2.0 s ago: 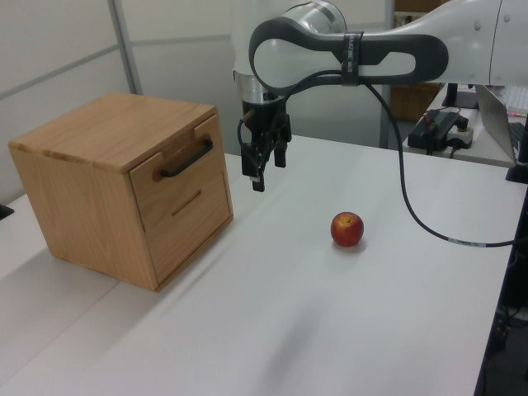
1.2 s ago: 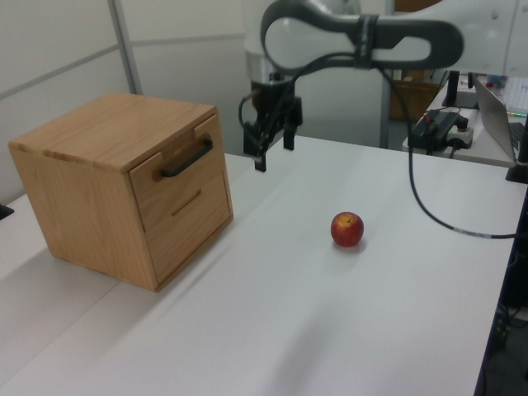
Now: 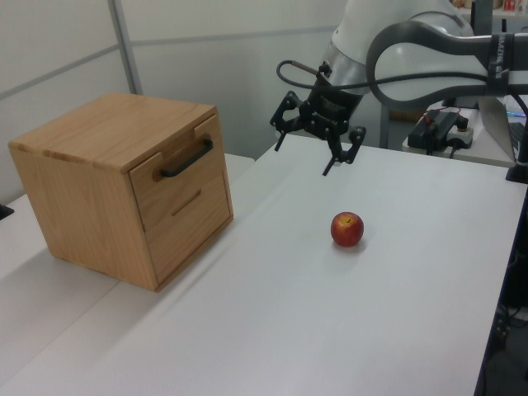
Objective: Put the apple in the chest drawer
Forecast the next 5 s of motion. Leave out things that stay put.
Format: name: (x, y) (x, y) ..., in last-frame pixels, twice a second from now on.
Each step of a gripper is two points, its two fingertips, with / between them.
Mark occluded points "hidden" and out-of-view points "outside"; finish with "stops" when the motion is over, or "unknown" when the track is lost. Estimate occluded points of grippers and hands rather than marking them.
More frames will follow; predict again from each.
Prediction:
wooden drawer with black handle: (168, 172) (168, 172) (168, 172) (168, 172) (168, 172) (169, 172) (177, 175) (198, 184) (216, 190) (226, 193) (226, 193)
gripper: (322, 172)/(278, 150) (280, 174)/(249, 139) (235, 170)/(210, 135) (209, 184)/(184, 153) (195, 176)/(179, 157) (188, 169)/(184, 163) (200, 173)/(195, 168) (233, 186)/(227, 183) (264, 195)/(257, 192) (279, 196)/(271, 194) (287, 155)/(254, 145)

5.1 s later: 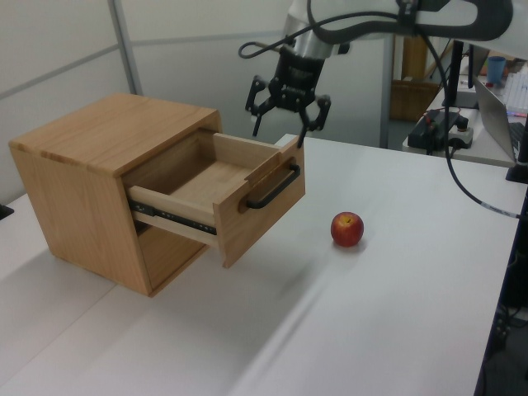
red apple: (347, 229) (347, 229) (347, 229) (347, 229) (347, 229) (350, 231) (352, 232) (350, 233) (340, 203) (318, 142) (272, 110)
gripper: (295, 147)/(256, 137) (352, 112)/(312, 100) (378, 140)/(344, 127) (368, 188)/(337, 178) (361, 210)/(330, 202) (374, 225)/(342, 218) (373, 227)/(340, 221) (367, 230)/(337, 227) (362, 213)/(332, 209) (341, 147)/(312, 135) (292, 104)/(262, 86)

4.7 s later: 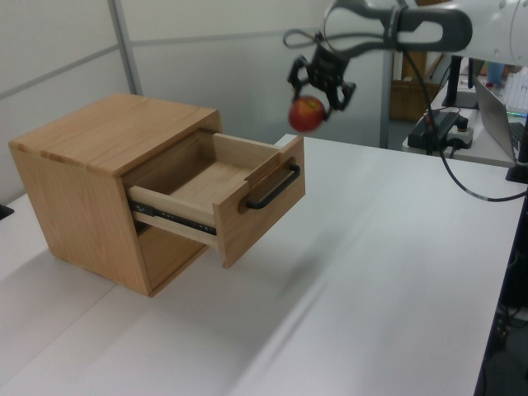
red apple: (306, 114) (247, 107) (220, 145) (216, 172) (206, 177) (211, 177) (210, 177) (208, 177) (208, 177) (208, 177) (195, 173)
wooden drawer with black handle: (226, 193) (226, 193) (226, 193) (226, 193) (226, 193) (226, 193) (226, 193) (226, 193) (226, 193) (226, 193) (214, 190)
gripper: (325, 119)/(296, 103) (266, 114)/(234, 95) (239, 149)/(206, 134) (234, 176)/(200, 168) (237, 170)/(199, 159) (237, 143)/(198, 131) (287, 122)/(244, 124) (320, 139)/(295, 156) (311, 169)/(303, 176) (295, 191)/(295, 191) (271, 199)/(271, 199)

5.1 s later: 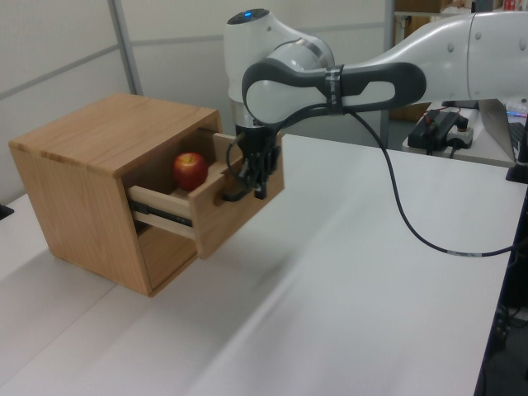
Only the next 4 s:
wooden drawer with black handle: (209, 188) (179, 179) (166, 175) stops
gripper: (259, 197)/(259, 197) (199, 180)/(199, 180) (188, 178)/(188, 178) (217, 176)/(217, 176) (264, 177)/(264, 178) (274, 166)/(262, 176) (284, 159)/(259, 180) stops

